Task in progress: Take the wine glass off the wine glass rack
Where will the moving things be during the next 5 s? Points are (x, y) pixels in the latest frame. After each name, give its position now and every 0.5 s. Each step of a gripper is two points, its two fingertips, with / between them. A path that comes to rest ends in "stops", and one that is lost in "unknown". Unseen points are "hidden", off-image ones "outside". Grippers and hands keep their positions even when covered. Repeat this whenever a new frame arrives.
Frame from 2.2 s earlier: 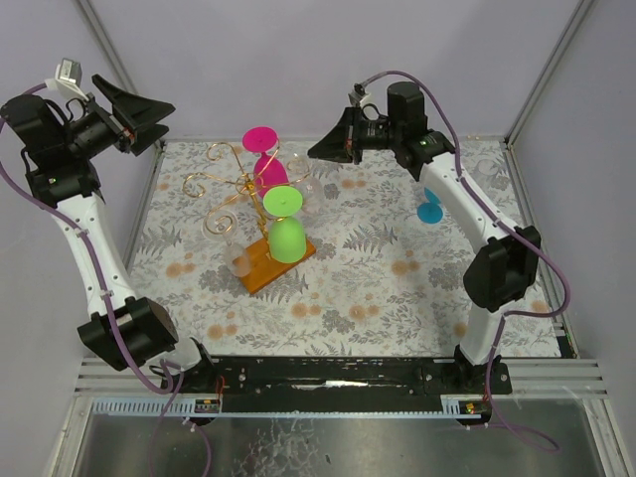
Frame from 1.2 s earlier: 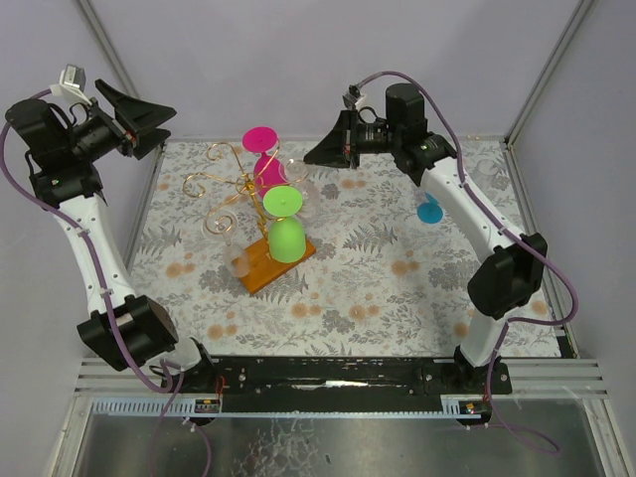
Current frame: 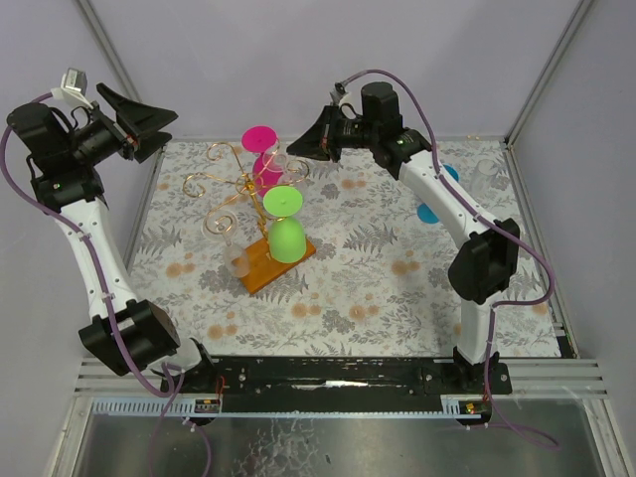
clear wine glass: (281, 182) (307, 171) (331, 166) (348, 168) (353, 167) (352, 164) (349, 161) (356, 156) (366, 153) (377, 166) (383, 184)
robot's left gripper: (169, 132)/(173, 112) (169, 132)/(173, 112) (170, 130)/(174, 110) (250, 128)/(253, 112) (316, 140)/(322, 126) (335, 153)/(342, 142) (345, 155)/(348, 150) (350, 150)/(350, 149) (353, 148)/(353, 148) (365, 189)/(365, 190) (364, 232)/(364, 233)
robot's right gripper: (288, 151)/(288, 151) (299, 141)/(299, 141) (334, 131)/(334, 131) (356, 143)/(356, 143) (365, 145)/(365, 145) (366, 144)/(366, 144) (365, 144)/(365, 144) (366, 148)/(369, 152) (390, 140)/(412, 152) (400, 141)/(420, 163) (391, 154)/(410, 178)

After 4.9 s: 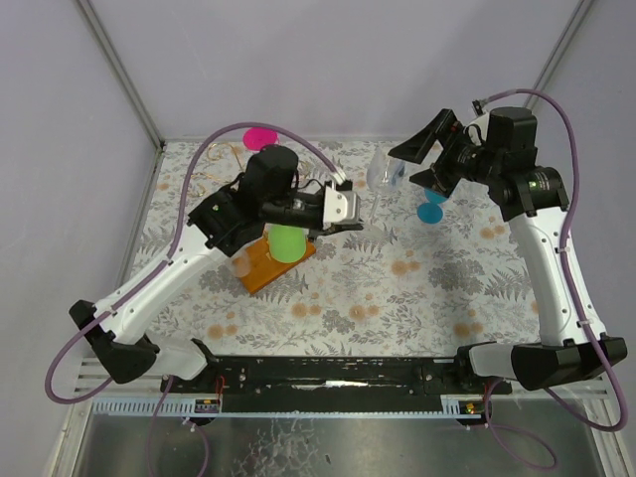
clear wine glass: (383, 181) (383, 201) (384, 208) (400, 209) (439, 210) (463, 224) (472, 232) (476, 231) (484, 226) stops
robot's left gripper: (366, 227)/(366, 228) (355, 249)/(354, 250) (354, 255)/(354, 256) (365, 229)/(352, 261) (379, 162)/(388, 210) (340, 105)/(369, 139) (318, 100)/(347, 122) (312, 101)/(340, 125) (309, 106)/(335, 130) (307, 110)/(333, 134) (298, 105)/(325, 128)
robot's right gripper: (391, 152)/(410, 176) (385, 169)/(406, 191) (384, 181)/(403, 198) (394, 188)/(412, 200) (444, 196)/(470, 204) (474, 214)/(501, 224) (470, 220)/(496, 228) (478, 220)/(503, 230) (482, 215)/(507, 225) (477, 211)/(510, 225) (492, 179)/(529, 194)

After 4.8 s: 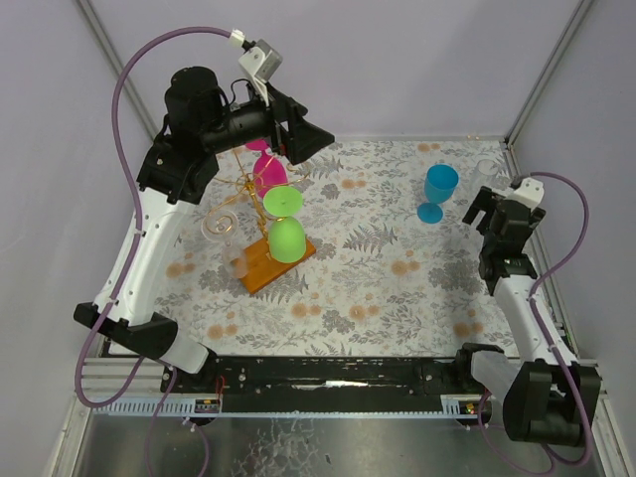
robot's left gripper: (307, 110)/(333, 135) (237, 70)/(268, 80) (187, 73)/(213, 67) (190, 88)/(215, 82) (192, 90)/(216, 85) (193, 91)/(217, 86) stops
robot's right gripper: (479, 206)/(513, 220) (498, 97)/(535, 114) (361, 90)/(374, 103) (297, 100)/(306, 114) (275, 116)/(281, 127) (271, 120)/(277, 130) (269, 125)/(273, 132) (270, 128)/(273, 132) (272, 133)/(272, 133) (273, 133)/(273, 133) (286, 126)/(286, 126)

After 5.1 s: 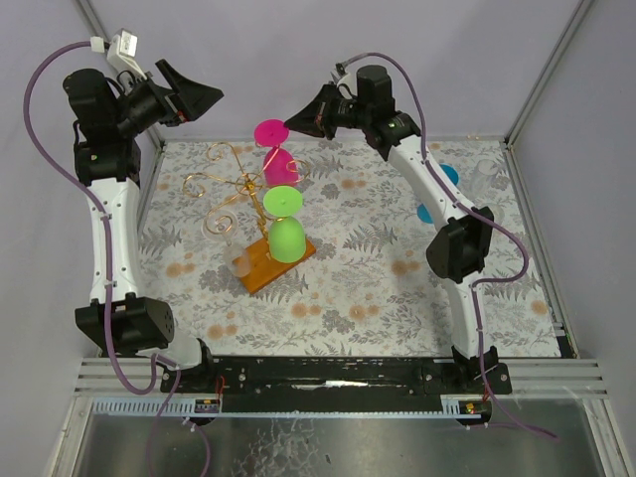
pink wine glass: (277, 155) (278, 157) (272, 160) (261, 163) (252, 162) (261, 146) (281, 120) (310, 116) (322, 108) (320, 117) (315, 123)
robot's left gripper: (196, 95)/(219, 90) (197, 96)/(219, 90) (197, 96)/(220, 91) (198, 98)/(220, 93) (199, 99)/(221, 94) (202, 101)/(222, 94) (215, 101)/(231, 91) (272, 96)/(285, 87) (289, 99)/(301, 88) (303, 99)/(313, 86) (307, 104)/(312, 90)
robot's right gripper: (286, 126)/(286, 126) (288, 132)/(288, 132) (285, 128)/(285, 128) (270, 132)/(270, 132) (262, 130)/(262, 130) (262, 119)/(262, 119) (294, 93)/(294, 93) (325, 89)/(325, 89) (343, 81)/(343, 81) (339, 88)/(339, 88) (333, 95)/(333, 95)

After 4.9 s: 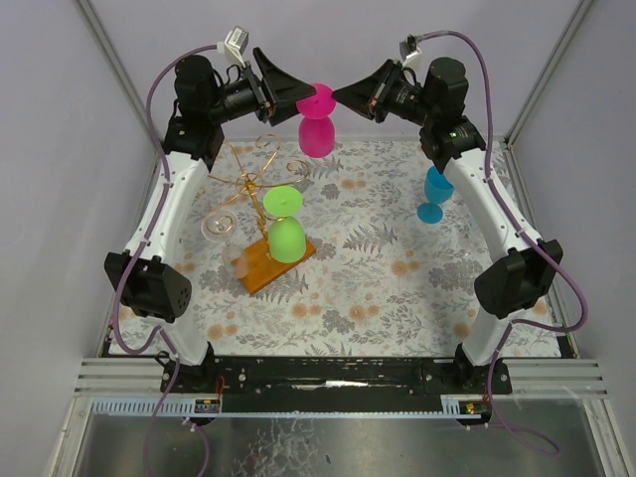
pink wine glass: (316, 122) (311, 124) (319, 115) (332, 96) (355, 112) (367, 142) (379, 159) (387, 166) (388, 169) stops
robot's left gripper: (306, 103)/(313, 88) (309, 98)/(310, 97) (313, 89)/(313, 89) (325, 92)/(325, 92) (352, 142)/(352, 143) (359, 187)/(359, 188) (369, 209)/(369, 210) (373, 212)/(373, 213) (371, 165)/(372, 213) (309, 67)/(327, 92) (264, 50)/(267, 44)
robot's right gripper: (333, 95)/(333, 95) (331, 97)/(331, 97) (335, 91)/(342, 103) (382, 86)/(396, 107) (381, 106)/(394, 130) (380, 110)/(392, 133) (375, 129)/(388, 151) (369, 142)/(380, 158) (387, 125)/(407, 136) (397, 140)/(422, 144) (374, 159)/(400, 155)

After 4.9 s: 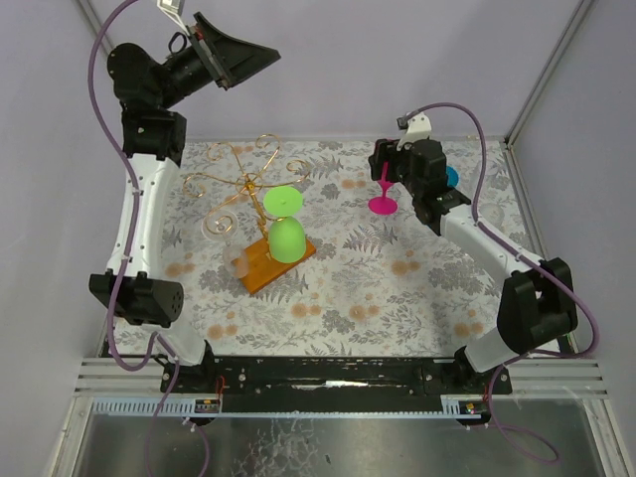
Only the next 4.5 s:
pink wine glass: (385, 175) (389, 177) (391, 187) (392, 196) stops
robot's left gripper: (271, 53)/(275, 48) (257, 52)/(258, 46) (257, 55)/(258, 50) (256, 57)/(257, 56) (257, 63)/(258, 61) (226, 45)/(231, 41) (168, 64)/(177, 51) (153, 112)/(181, 105) (158, 150)/(189, 143) (158, 150)/(189, 144)
robot's right gripper: (373, 157)/(399, 154) (376, 153)/(402, 148) (379, 172)/(404, 169) (378, 182)/(410, 179) (384, 176)/(417, 172) (389, 120)/(428, 114) (343, 144)/(360, 149) (326, 173)/(339, 186) (304, 194)/(313, 205) (294, 196)/(297, 200)

